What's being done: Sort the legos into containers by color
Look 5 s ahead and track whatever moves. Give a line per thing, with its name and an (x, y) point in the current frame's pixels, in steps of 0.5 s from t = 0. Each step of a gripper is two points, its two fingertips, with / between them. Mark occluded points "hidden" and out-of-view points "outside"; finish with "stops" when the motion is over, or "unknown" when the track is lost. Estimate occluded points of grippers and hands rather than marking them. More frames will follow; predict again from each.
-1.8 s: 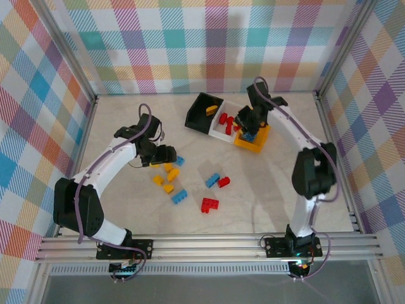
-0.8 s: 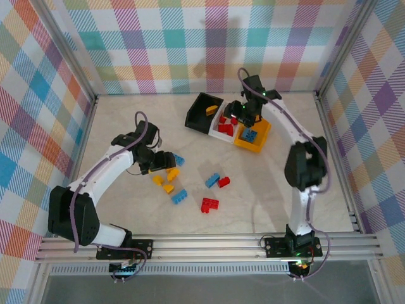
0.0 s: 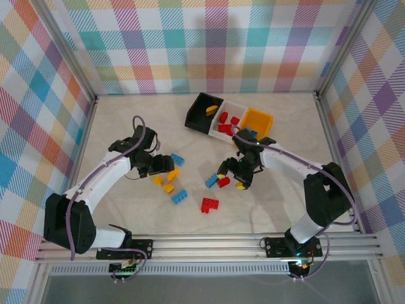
long blue lego brick: (213, 180) (213, 180) (213, 179) (209, 166) (233, 140) (250, 128) hidden hidden hidden hidden (251, 129)
red lego brick: (223, 182) (224, 181) (225, 179) (225, 176) stops
robot's left gripper: (154, 172)/(170, 168) (150, 176)/(167, 173) (148, 177)/(164, 173) (147, 178)/(164, 174) (154, 175)/(170, 171) stops
robot's right gripper: (220, 177)/(235, 186) (209, 180)/(219, 187) (206, 179)/(215, 186) (204, 174)/(209, 177) (229, 133)/(234, 137) (245, 126)/(250, 130) (246, 124)/(255, 131) (219, 158)/(232, 154) (222, 172)/(233, 164) (219, 175)/(229, 168) (220, 176)/(228, 171)

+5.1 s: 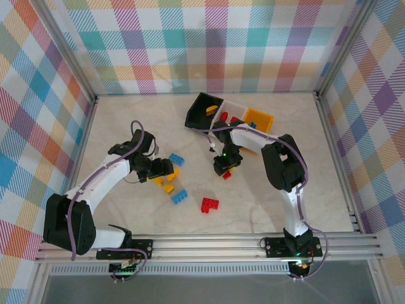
red lego brick: (225, 174) (224, 172) (224, 172) (224, 172) (226, 173) (223, 154) (223, 132) (227, 126) stops
robot's right gripper: (221, 175)/(228, 171) (216, 153)/(223, 150) (218, 151)/(230, 149) (218, 173)/(230, 170) (220, 174)/(229, 170) (222, 171)/(228, 169) (220, 120)/(226, 120) (221, 123)/(231, 123) (215, 148)/(225, 145) (220, 211)/(224, 198) (215, 211)/(218, 197)

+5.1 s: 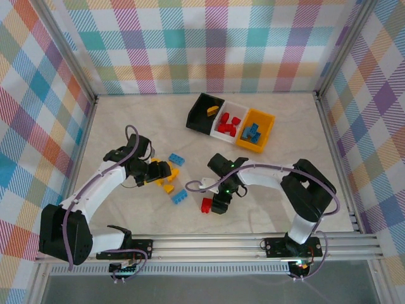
wide red lego brick: (211, 203) (211, 202) (211, 201) (210, 200) (208, 199) (208, 198) (215, 167) (224, 135) (228, 125) stops
robot's left gripper: (152, 180)/(167, 174) (149, 181)/(165, 175) (149, 182)/(165, 176) (150, 183)/(165, 177) (151, 183)/(166, 177) (150, 185)/(166, 179) (150, 185)/(166, 179) (150, 182)/(166, 177) (149, 182)/(165, 177) (149, 178)/(165, 172) (146, 167)/(161, 161)
robot's right gripper: (215, 210)/(217, 196) (215, 206)/(217, 195) (216, 208)/(217, 195) (216, 208)/(216, 195) (209, 202)/(210, 189) (207, 201)/(207, 193) (212, 181)/(214, 176) (224, 126)/(228, 123) (221, 122)/(239, 116) (236, 88)/(257, 94) (214, 155)/(233, 159)

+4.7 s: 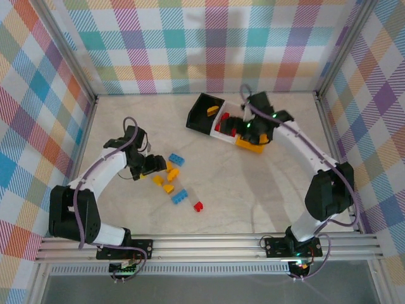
yellow lego brick: hidden hidden hidden (153, 163) (154, 164) (177, 135) (202, 116) (210, 115) stops
robot's left gripper: (147, 175)/(163, 169) (145, 162)/(161, 157) (146, 162)/(162, 160) (147, 163)/(160, 161) (149, 163)/(158, 162) (171, 130)/(178, 124) (202, 114)/(209, 106) (201, 115)/(210, 105) (167, 140)/(181, 133) (146, 180)/(162, 172) (138, 181)/(154, 171)
robot's right gripper: (223, 130)/(241, 136) (214, 154)/(234, 158) (213, 155)/(233, 160) (212, 155)/(231, 160) (212, 156)/(231, 160) (219, 151)/(240, 155) (224, 152)/(245, 155) (226, 155)/(247, 159) (213, 161)/(231, 164) (183, 181)/(200, 176) (174, 202)/(191, 189)

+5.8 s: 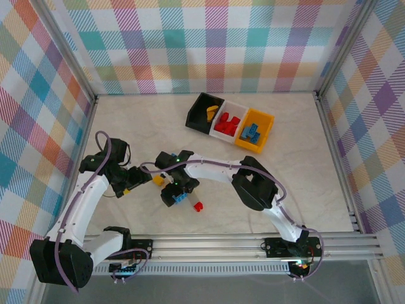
long blue lego brick: (179, 196) (206, 171) (232, 147) (254, 127) (257, 128) (259, 128) hidden hidden hidden hidden (259, 128)
yellow lego brick: (158, 180) (158, 180) (158, 180) (158, 180) (158, 180) (158, 180) (158, 180) (158, 180) (155, 182) (164, 148) (177, 125)
robot's left gripper: (130, 190)/(147, 180) (130, 190)/(148, 180) (135, 187)/(151, 177) (138, 191)/(155, 180) (139, 192)/(156, 181) (145, 192)/(161, 182) (148, 184)/(164, 175) (150, 185)/(165, 177) (152, 186)/(160, 181) (154, 169)/(161, 166) (182, 118)/(188, 114)
robot's right gripper: (171, 203)/(188, 190) (178, 198)/(189, 188) (213, 155)/(226, 152) (246, 121)/(260, 123) (248, 118)/(265, 120) (246, 122)/(266, 126) (227, 149)/(246, 153) (227, 152)/(246, 155) (230, 156)/(249, 159) (231, 156)/(250, 161) (240, 164)/(259, 171)

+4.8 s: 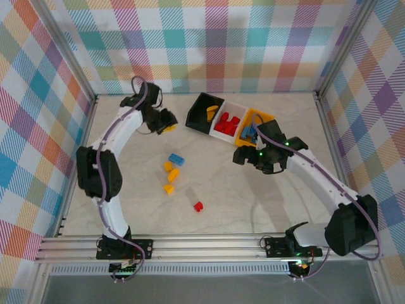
yellow lego brick: (170, 128) (188, 120) (206, 112) (210, 111) stops
long yellow lego brick: (173, 175) (173, 175) (173, 175) (173, 175) (173, 175) (173, 176) (173, 175) (178, 161) (189, 139) (201, 117) (202, 118)
robot's left gripper: (169, 130)/(175, 125) (199, 108)/(205, 103) (199, 114)/(208, 107) (168, 146)/(182, 143) (164, 172)/(177, 174) (166, 175)/(177, 176) (169, 176)/(175, 177) (173, 171)/(177, 171) (194, 122)/(198, 121) (197, 113)/(206, 110) (193, 116)/(206, 112)
robot's right gripper: (236, 160)/(255, 166) (248, 171)/(267, 180) (249, 175)/(268, 184) (231, 169)/(249, 175) (222, 169)/(241, 174) (225, 169)/(243, 175) (225, 169)/(243, 175) (226, 171)/(245, 177) (233, 172)/(252, 178) (239, 174)/(258, 182) (219, 181)/(238, 184)

